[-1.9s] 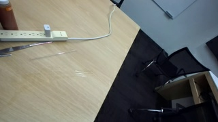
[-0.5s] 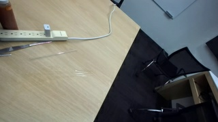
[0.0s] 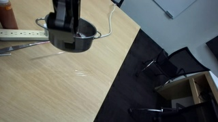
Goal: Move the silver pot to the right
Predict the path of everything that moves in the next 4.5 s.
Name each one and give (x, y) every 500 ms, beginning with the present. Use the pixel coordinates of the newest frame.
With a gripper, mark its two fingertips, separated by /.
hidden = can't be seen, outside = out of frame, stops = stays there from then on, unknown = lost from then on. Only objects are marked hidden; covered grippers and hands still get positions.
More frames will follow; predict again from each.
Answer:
silver pot with red beans: (70, 34) (65, 48) (60, 62) (54, 68) (44, 72) (29, 73) (27, 76) (25, 79) (23, 82) (23, 82)
black robot gripper: (69, 48)/(69, 45) (67, 63)/(67, 59) (66, 77)/(65, 74) (61, 82)/(61, 79) (52, 86)/(52, 83) (39, 86)/(39, 82) (42, 88)/(39, 81) (45, 91)/(39, 79) (46, 91)/(37, 75) (44, 83)/(31, 62)

